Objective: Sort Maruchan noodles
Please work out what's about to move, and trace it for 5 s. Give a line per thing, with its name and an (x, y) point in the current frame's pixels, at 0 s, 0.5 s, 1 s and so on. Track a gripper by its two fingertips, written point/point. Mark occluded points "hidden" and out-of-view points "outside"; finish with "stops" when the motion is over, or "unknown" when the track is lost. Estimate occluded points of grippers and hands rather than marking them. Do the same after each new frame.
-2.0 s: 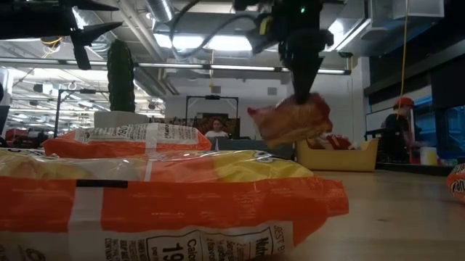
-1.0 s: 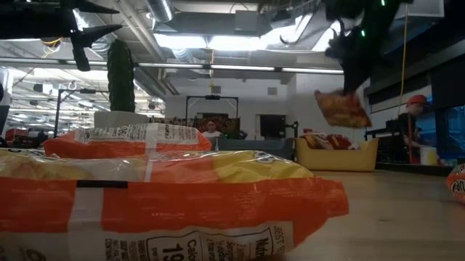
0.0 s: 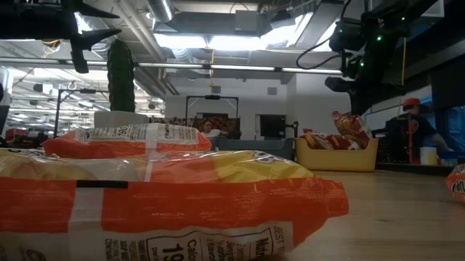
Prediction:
orange chicken ramen packet: (458, 183) (458, 183) (458, 183) (458, 183) (458, 183) (458, 183) (451, 184) (423, 192) (416, 192) (411, 191) (386, 186)
robot's left gripper: (121, 29)/(120, 17) (121, 29)/(120, 18) (121, 29)/(120, 17) (122, 25)/(120, 13) (124, 8)/outside outside outside (273, 38)/(278, 20) (288, 34)/(293, 12) (307, 68)/(315, 45) (304, 75)/(311, 52)
robot's right gripper: (354, 119)/(354, 119) (355, 132)/(355, 131) (341, 117)/(353, 118) (370, 54)/(363, 74) outside outside outside (459, 173)/(418, 152) outside outside (413, 173)/(424, 178)

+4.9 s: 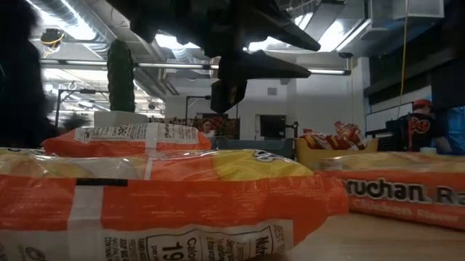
orange chicken ramen packet: (400, 188) (349, 180) (346, 179) (346, 179) (345, 179) (342, 178) (344, 177) (344, 174) (320, 115) (269, 70) (277, 92)
robot's left gripper: (307, 72)/(314, 50) (285, 108)/(293, 91) (265, 128)/(272, 112) (277, 122)/(283, 107) (286, 167)/(291, 159) (272, 195)/(277, 191) (273, 195)/(277, 191) (273, 195)/(277, 191) (275, 128)/(279, 120) outside outside
robot's right gripper: outside (378, 108)/(392, 126) (374, 151)/(392, 164) (374, 116)/(365, 121) (356, 120)/(341, 129) (341, 143)/(335, 150) (350, 163)/(347, 181) (341, 155)/(340, 166) (322, 109)/(321, 110) (274, 63)/(274, 63) (282, 82)/(282, 82)

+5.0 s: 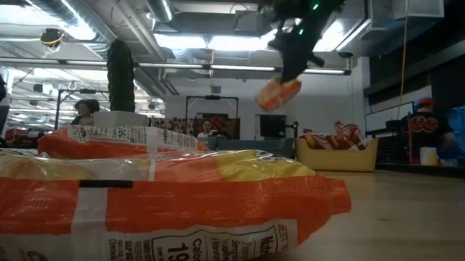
orange chicken ramen packet: (278, 94) (279, 110) (279, 126) (280, 138) hidden hidden hidden hidden hidden hidden hidden
robot's left gripper: outside outside outside outside outside outside outside outside (181, 0)/outside stops
robot's right gripper: (283, 86)/(283, 86) (282, 109)/(282, 109) (283, 126)/(283, 126) (281, 132)/(282, 131) (275, 130)/(281, 127) (230, 108)/(234, 107) (239, 138)/(234, 125) (244, 170)/(225, 156) (230, 167)/(225, 161) (221, 124)/(221, 124) (224, 80)/(224, 80)

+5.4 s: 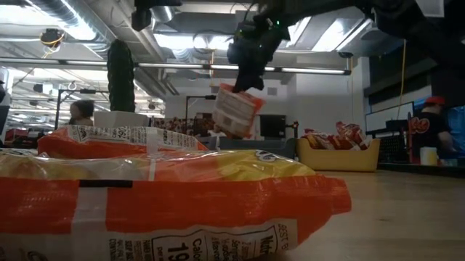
orange chicken ramen packet: (237, 112) (233, 117) (231, 122) (231, 124) (230, 126) (230, 130) (230, 133) (228, 138) stops
robot's right gripper: (235, 93)/(235, 93) (230, 102)/(230, 102) (232, 105)/(232, 105) (233, 108)/(233, 108) (228, 110)/(228, 110) (229, 113)/(229, 113) (227, 117)/(229, 118) (224, 119)/(231, 124) (260, 131)/(268, 133) (270, 140)/(278, 140) (274, 150)/(282, 150)

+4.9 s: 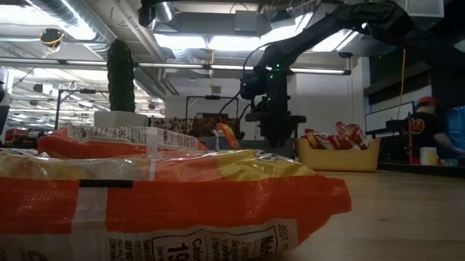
orange chicken ramen packet: hidden hidden (266, 146) (274, 141) (280, 137) (280, 137) (278, 137) (266, 137) (254, 138) (250, 138) hidden
robot's right gripper: (274, 150)/(282, 150) (274, 159)/(280, 159) (277, 142)/(278, 142) (281, 118)/(281, 118) (272, 106)/(272, 106) (276, 115)/(280, 111) (279, 119)/(290, 117) (272, 132)/(286, 133) (264, 132)/(265, 132) (234, 123)/(234, 123) (271, 114)/(271, 114)

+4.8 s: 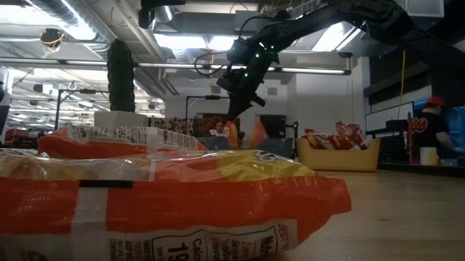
orange chicken ramen packet: (255, 138) hidden hidden hidden hidden (265, 137) (260, 139) (255, 141) (245, 143) stops
orange chicken ramen packet: (231, 136) (239, 140) (248, 145) (248, 145) (248, 145) (247, 145) (247, 147) (246, 148) hidden hidden hidden
robot's left gripper: (185, 1)/outside (185, 2)/outside (185, 2)/outside (185, 3)/outside (185, 4)/(185, 0) (185, 4)/(185, 0) (184, 2)/outside (184, 1)/outside (184, 2)/outside (184, 2)/outside outside
robot's right gripper: (228, 118)/(229, 118) (269, 136)/(271, 135) (259, 137)/(268, 134) (271, 156)/(281, 154) (275, 158)/(276, 158) (261, 127)/(261, 127) (248, 124)/(249, 124) (246, 139)/(260, 139) (244, 148)/(252, 149) (240, 133)/(244, 134) (254, 104)/(259, 107)

